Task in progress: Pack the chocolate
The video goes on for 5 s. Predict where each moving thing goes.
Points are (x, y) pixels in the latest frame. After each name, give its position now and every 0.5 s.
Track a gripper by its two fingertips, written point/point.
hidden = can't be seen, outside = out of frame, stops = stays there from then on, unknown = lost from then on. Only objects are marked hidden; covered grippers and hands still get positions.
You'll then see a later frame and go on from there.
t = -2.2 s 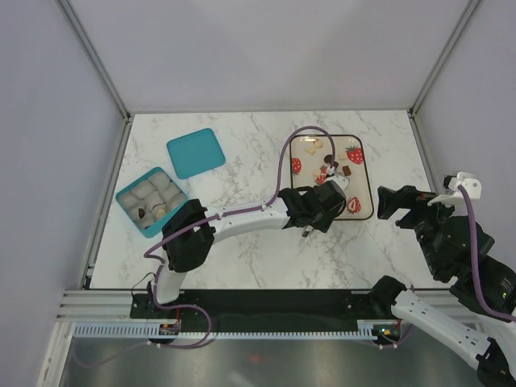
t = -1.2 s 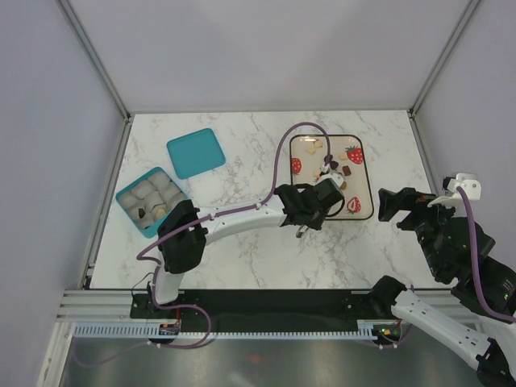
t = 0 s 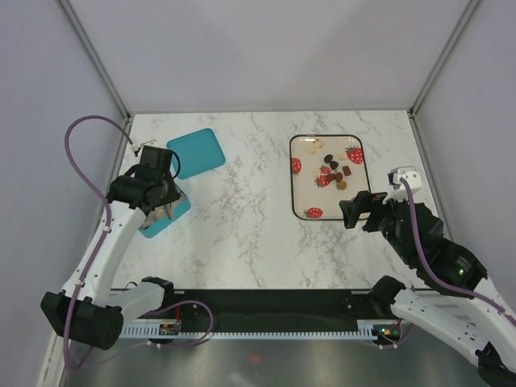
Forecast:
metal tongs: (165, 187) (160, 195) (161, 194) (162, 193) (162, 189) (196, 184) (258, 193) (292, 193) (301, 190) (301, 191) (295, 190)
robot's left gripper: (165, 197)/(172, 195) (154, 212)/(161, 210) (154, 212)/(162, 209) (152, 212)/(162, 209) (155, 204)/(166, 201) (184, 191)/(194, 189) (256, 199)/(267, 202) (286, 193)/(297, 197) (296, 193)/(306, 197) (296, 193)/(304, 196) (293, 195)/(300, 197)
robot's right gripper: (341, 201)/(371, 198) (340, 202)/(369, 198) (341, 202)/(370, 197) (341, 201)/(370, 197) (340, 201)/(369, 197) (333, 200)/(362, 196) (343, 189)/(374, 188) (350, 189)/(382, 189) (354, 189)/(386, 189) stops

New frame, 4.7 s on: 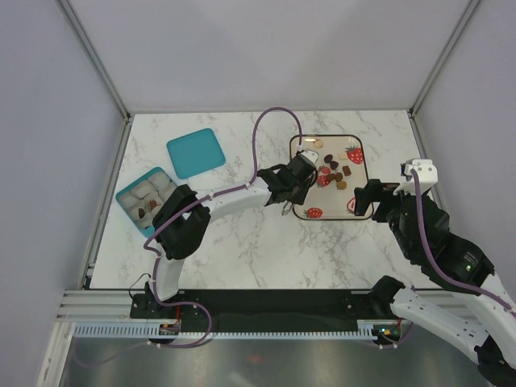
metal tongs: (301, 192) (291, 188) (278, 185) (218, 189) (172, 192) (172, 194) (172, 195) (174, 189) (206, 181) (279, 185) (311, 196)
white square chocolate: hidden hidden (298, 162) hidden hidden hidden hidden hidden hidden (171, 193) (171, 193)
robot's left gripper: (295, 194)/(302, 197) (293, 190)/(300, 193) (271, 187)/(278, 189) (191, 190)/(199, 189) (166, 206)/(174, 204) (166, 206)/(175, 204) (166, 206)/(176, 204) (165, 204)/(176, 202) (195, 184)/(206, 184) (271, 187)/(281, 191) (313, 198)/(323, 203)
robot's right gripper: (357, 188)/(390, 189) (357, 189)/(390, 190) (354, 191)/(386, 192) (349, 192)/(380, 192) (347, 191)/(378, 190) (348, 192)/(379, 190) (349, 192)/(380, 191) (348, 192)/(379, 191) (344, 195)/(374, 195) (350, 197)/(381, 198) (359, 194)/(391, 195)

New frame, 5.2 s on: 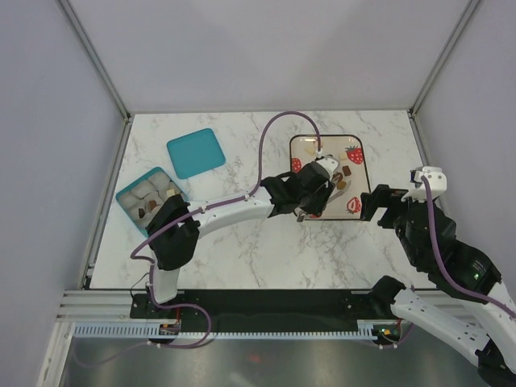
metal tongs: (322, 199) (322, 201) (322, 203) (312, 200) (276, 186) (210, 174) (164, 183) (160, 189) (158, 190) (158, 190) (174, 184)
caramel-coloured chocolate: (342, 185) (342, 185) (341, 185) (330, 179) (294, 160) (229, 146) hidden hidden hidden hidden hidden
robot's left gripper: (315, 201)/(324, 207) (317, 206)/(327, 211) (320, 205)/(328, 209) (310, 209)/(316, 213) (278, 194)/(285, 198) (195, 177)/(203, 177) (162, 190)/(170, 187) (158, 196)/(166, 192) (157, 196)/(166, 193) (156, 196)/(166, 192) (166, 190)/(176, 186)
robot's right gripper: (363, 193)/(396, 195) (367, 193)/(400, 196) (367, 193)/(400, 196) (360, 193)/(392, 195) (349, 195)/(379, 196) (348, 196)/(378, 197) (346, 196)/(376, 196) (348, 197)/(379, 196) (350, 196)/(380, 196) (350, 196)/(381, 196) (343, 199)/(373, 199)

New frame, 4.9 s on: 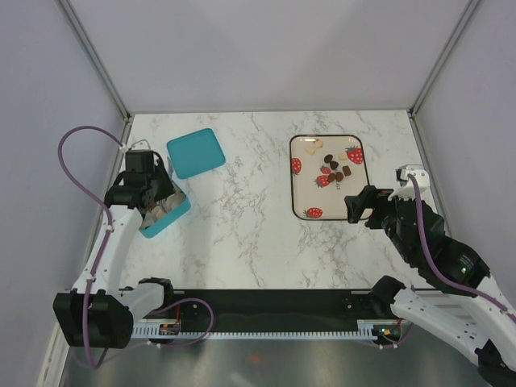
metal tongs: (160, 185) (216, 178) (274, 181) (304, 191) (312, 195) (311, 197) (302, 195) (275, 187) (194, 177) (166, 185) (147, 192)
brown oval chocolate: (331, 177) (331, 177) (331, 177) (331, 177) (331, 177) (331, 177) hidden (306, 165) hidden hidden hidden
robot's left gripper: (160, 191)/(171, 187) (209, 183)/(220, 182) (267, 184)/(279, 187) (300, 190)/(310, 196) (303, 195)/(314, 202) (307, 197)/(315, 202) (296, 200)/(302, 204) (275, 188)/(281, 190) (185, 183)/(192, 181) (150, 192)/(157, 190) (146, 200)/(152, 197)
robot's right gripper: (346, 197)/(376, 197) (343, 202)/(372, 203) (351, 201)/(380, 202) (360, 199)/(390, 201) (365, 198)/(396, 201) (366, 198)/(397, 200) (365, 198)/(395, 201) (363, 199)/(393, 202) (359, 201)/(388, 203) stops

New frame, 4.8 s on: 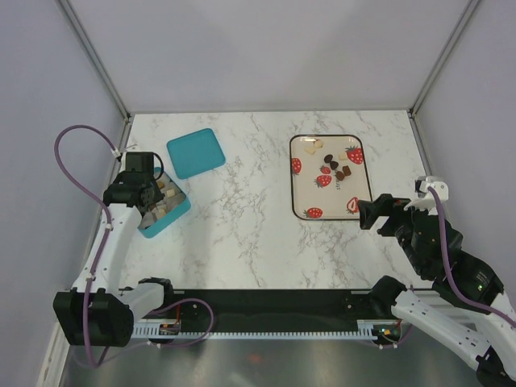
metal tongs: (148, 190) (146, 194) (147, 194) (146, 191) (175, 183) (234, 180) (303, 191) (317, 193) (322, 194) (322, 194) (315, 196)
robot's left gripper: (146, 199)/(153, 196) (145, 205)/(152, 202) (144, 207)/(152, 204) (143, 207)/(153, 203) (151, 184)/(162, 180) (227, 177)/(239, 179) (297, 190)/(308, 196) (311, 191)/(322, 197) (316, 194)/(326, 200) (317, 193)/(326, 198) (313, 196)/(320, 200)
robot's right gripper: (359, 201)/(389, 202) (359, 201)/(389, 202) (359, 201)/(389, 202) (359, 200)/(389, 201) (355, 200)/(385, 201) (351, 195)/(381, 197) (354, 193)/(384, 196) (363, 192)/(393, 194) (366, 192)/(397, 194) stops

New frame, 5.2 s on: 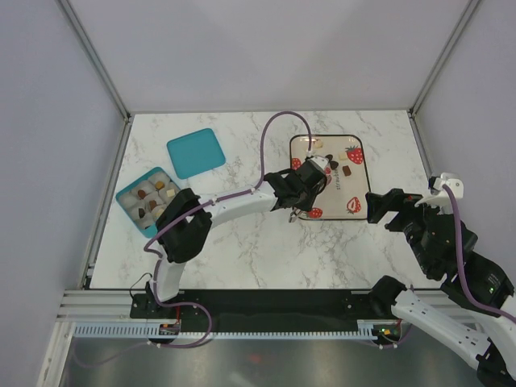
metal tongs: (308, 198) (277, 186) (210, 178) (164, 186) (141, 199) (135, 202) (135, 202) (134, 198) (133, 193) (132, 188) (170, 181)
robot's left gripper: (304, 201)/(310, 204) (271, 190)/(278, 192) (203, 179)/(210, 178) (155, 196)/(162, 193) (134, 213)/(141, 209) (133, 216)/(140, 211) (132, 214)/(140, 209) (130, 214)/(138, 209) (130, 214)/(139, 209) (128, 198)/(138, 193) (192, 188)/(201, 186)
robot's right gripper: (368, 193)/(399, 195) (366, 196)/(397, 198) (363, 200)/(393, 201) (356, 199)/(387, 198) (352, 199)/(383, 196) (351, 200)/(382, 197) (352, 200)/(383, 197) (352, 200)/(383, 197) (353, 200)/(384, 197) (352, 199)/(383, 197) (349, 196)/(379, 195)

